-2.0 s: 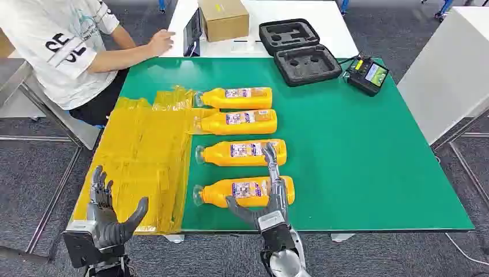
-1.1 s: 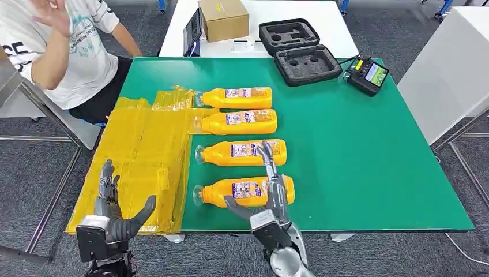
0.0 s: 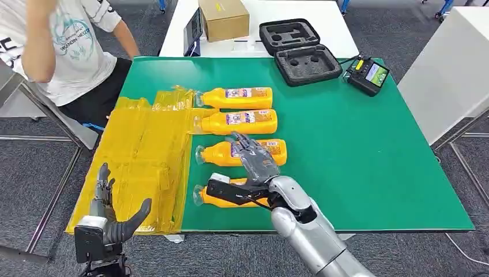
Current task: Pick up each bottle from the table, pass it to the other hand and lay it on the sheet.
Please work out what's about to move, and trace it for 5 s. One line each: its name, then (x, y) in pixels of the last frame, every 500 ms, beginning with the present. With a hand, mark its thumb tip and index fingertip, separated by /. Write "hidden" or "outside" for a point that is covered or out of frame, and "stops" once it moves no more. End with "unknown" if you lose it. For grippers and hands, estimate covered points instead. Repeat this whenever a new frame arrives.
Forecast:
orange juice bottle: (245, 192) (245, 192) (245, 192) (245, 192) (245, 192) (245, 192) (245, 192) (246, 187) (229, 194) (209, 166) (213, 158)
left robot hand: (147, 200)/(105, 164) (144, 201)/(101, 167) (141, 202)/(97, 169) (140, 203)/(97, 170) (138, 204)/(94, 173) (131, 205)/(84, 174) (130, 205)/(83, 175) (129, 202)/(83, 173) (128, 201)/(83, 172) (126, 200)/(79, 171) (131, 202)/(93, 171)
right robot hand: (222, 190)/(231, 134) (223, 194)/(228, 140) (228, 203)/(230, 154) (233, 211)/(233, 163) (239, 212)/(242, 164) (245, 212)/(251, 164) (248, 209)/(254, 165) (251, 204)/(256, 171) (241, 208)/(238, 178) (218, 191)/(224, 150) (222, 185)/(231, 145)

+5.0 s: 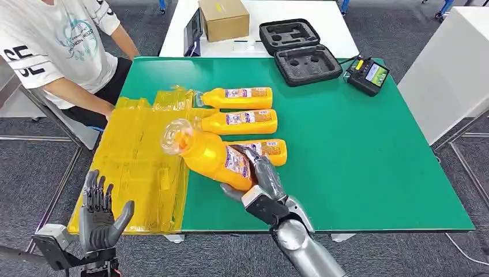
orange juice bottle: (213, 158) (209, 163) (182, 186) (182, 191) (185, 193) (189, 194) (189, 195) (181, 191) (160, 186) (127, 157) (121, 140)
left robot hand: (131, 202)/(93, 171) (140, 203)/(106, 169) (172, 203)/(145, 158) (183, 208)/(166, 159) (184, 206)/(177, 164) (191, 207)/(176, 177) (192, 207)/(176, 178) (183, 200)/(165, 174) (160, 190)/(138, 168) (135, 164)/(107, 141) (135, 155)/(112, 130)
right robot hand: (222, 185)/(231, 145) (218, 190)/(227, 151) (195, 215)/(200, 176) (189, 219)/(195, 181) (189, 219)/(197, 181) (190, 221)/(202, 185) (190, 221)/(203, 186) (179, 227)/(190, 172) (184, 220)/(177, 159) (191, 208)/(204, 137) (191, 203)/(223, 129)

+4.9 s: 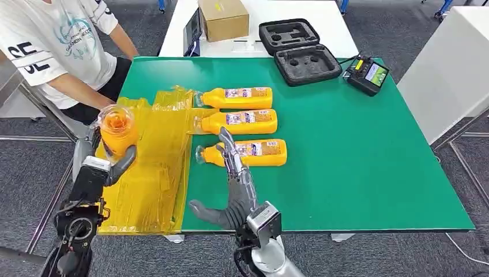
orange juice bottle: (118, 133) (134, 167) (113, 183) (114, 180) (116, 180) (118, 183) (119, 185) (118, 187) (118, 187) (121, 185) (121, 185)
orange juice bottle: (243, 153) (243, 153) (243, 153) (243, 153) (243, 153) (243, 153) (246, 161) (245, 175) stops
left robot hand: (133, 148)/(102, 125) (145, 184)/(151, 148) (130, 201)/(144, 171) (131, 199)/(148, 165) (134, 197)/(151, 160) (147, 194)/(162, 159) (152, 182)/(161, 149) (138, 139)/(117, 97) (131, 152)/(83, 107) (126, 175)/(73, 137) (123, 180)/(70, 145)
right robot hand: (191, 203)/(222, 129) (193, 206)/(225, 133) (193, 208)/(222, 137) (192, 206)/(220, 136) (191, 205)/(219, 137) (192, 205)/(220, 139) (193, 206)/(220, 143) (190, 210)/(216, 145) (198, 211)/(222, 145) (218, 197)/(231, 140) (231, 191)/(244, 142)
human hand on the left: (118, 108)/(113, 121) (118, 108)/(113, 121) (118, 108)/(113, 121) (118, 109)/(113, 122) (119, 92)/(119, 103) (169, 116)/(174, 126) (212, 151)/(217, 163) (205, 131)/(208, 145) (115, 34)/(121, 41) (122, 32)/(130, 40) (128, 69)/(137, 79)

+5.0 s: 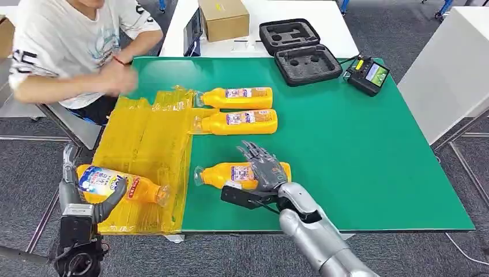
orange juice bottle: (121, 185) (142, 120) (151, 94) stops
orange juice bottle: (245, 175) (245, 174) (245, 172) (243, 167) (235, 156) (226, 145) (207, 161) (186, 184) (172, 201) (169, 205) (172, 206)
left robot hand: (123, 180)/(70, 145) (121, 181)/(67, 148) (120, 182)/(66, 148) (124, 184)/(73, 150) (142, 195)/(109, 155) (161, 207)/(145, 160) (171, 211)/(161, 162) (178, 213)/(172, 162) (183, 214)/(179, 163) (181, 215)/(178, 164) (185, 214)/(181, 177)
right robot hand: (231, 191)/(244, 142) (238, 191)/(249, 148) (244, 188)/(252, 153) (247, 183)/(252, 154) (238, 179)/(247, 146) (230, 174)/(242, 138) (212, 191)/(223, 153) (192, 214)/(201, 175) (178, 231)/(187, 191) (175, 236)/(185, 196) (177, 237)/(187, 197)
human hand on the left: (128, 69)/(137, 79) (120, 80)/(133, 89) (126, 67)/(138, 75) (139, 42)/(146, 52) (140, 41)/(147, 51) (141, 41)/(149, 50) (141, 40)/(148, 49) (140, 40)/(148, 49) (140, 40)/(147, 49) (142, 44)/(154, 53) (127, 64)/(134, 70)
human hand on the right: (104, 70)/(105, 80) (133, 74)/(137, 80) (146, 77)/(155, 81) (144, 76)/(158, 80) (133, 63)/(142, 69) (122, 51)/(125, 57) (119, 48)/(121, 55) (117, 48)/(120, 55) (115, 48)/(119, 54) (105, 45)/(107, 52) (86, 51)/(87, 59)

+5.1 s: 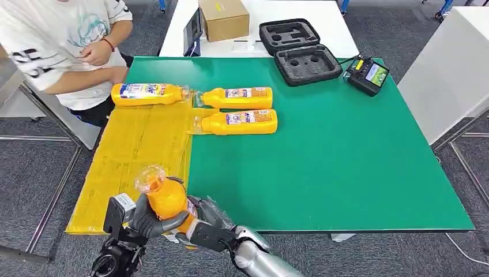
orange juice bottle: (173, 206) (159, 198) (125, 180) (129, 177) (133, 173) (137, 170) (137, 169) (139, 173) (141, 176) stops
left robot hand: (186, 213)/(182, 181) (173, 200)/(162, 170) (144, 181)/(121, 155) (145, 183)/(135, 157) (147, 185)/(149, 158) (149, 187)/(163, 159) (151, 186)/(166, 160) (155, 170)/(163, 145) (159, 154)/(161, 131) (155, 139)/(148, 115) (120, 125)/(87, 93)
right robot hand: (177, 236)/(188, 197) (167, 239)/(177, 182) (177, 220)/(182, 145) (172, 221)/(185, 142) (167, 222)/(187, 140) (162, 223)/(190, 138) (163, 222)/(190, 138) (166, 222)/(192, 143) (169, 223)/(194, 148) (171, 224)/(195, 152) (176, 219)/(202, 147)
human hand on the left: (123, 69)/(128, 74) (64, 81)/(71, 92) (56, 83)/(67, 95) (57, 87)/(68, 97) (57, 91)/(69, 99) (58, 95)/(70, 101) (58, 94)/(70, 101) (59, 95)/(71, 102) (60, 95)/(72, 103) (60, 96)/(73, 104) (68, 105)/(79, 114)
human hand on the right: (82, 53)/(83, 60) (89, 56)/(89, 64) (82, 67)/(81, 75) (97, 67)/(99, 73) (113, 66)/(117, 71) (128, 65)/(135, 69) outside outside outside outside outside

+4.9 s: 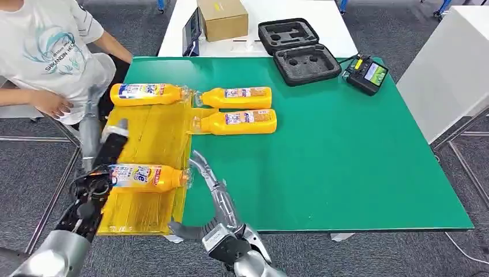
orange juice bottle: (143, 178) (143, 178) (141, 134) (140, 117) stops
orange juice bottle: (236, 122) (236, 122) (236, 122) (236, 149) (234, 181) (233, 188) (234, 187) (234, 186) (234, 183) (234, 180) (229, 181)
orange juice bottle: (235, 98) (235, 98) (235, 98) (236, 116) (234, 139) (231, 148) stops
left robot hand: (125, 121)/(95, 87) (102, 142)/(56, 115) (101, 166)/(47, 144) (100, 179)/(43, 158) (100, 182)/(43, 161) (100, 183)/(42, 162) (97, 186)/(39, 165) (92, 189)/(34, 168) stops
right robot hand: (170, 224)/(194, 152) (198, 197)/(231, 131) (215, 185)/(249, 123) (223, 180)/(257, 121) (223, 180)/(257, 123) (218, 187)/(244, 132) (218, 202)/(226, 156) (226, 200)/(234, 153) (231, 198)/(240, 157) (237, 195)/(246, 161) (239, 197)/(241, 167)
human hand on the left: (61, 97)/(73, 106) (96, 137)/(102, 148) (105, 104)/(114, 119) (165, 129)/(167, 147) (221, 173)/(215, 193) (194, 171)/(192, 190) (101, 118)/(110, 133) (81, 131)/(80, 143) (90, 124)/(90, 137) (99, 116)/(101, 131) (102, 113)/(104, 128)
human hand on the right: outside outside (193, 59)/(207, 62) (206, 94)/(224, 93) (214, 135)/(239, 131) (196, 124)/(222, 124) (159, 57)/(170, 60) (132, 34)/(138, 37) (139, 28)/(145, 32) (147, 23)/(152, 26) (149, 40)/(155, 43)

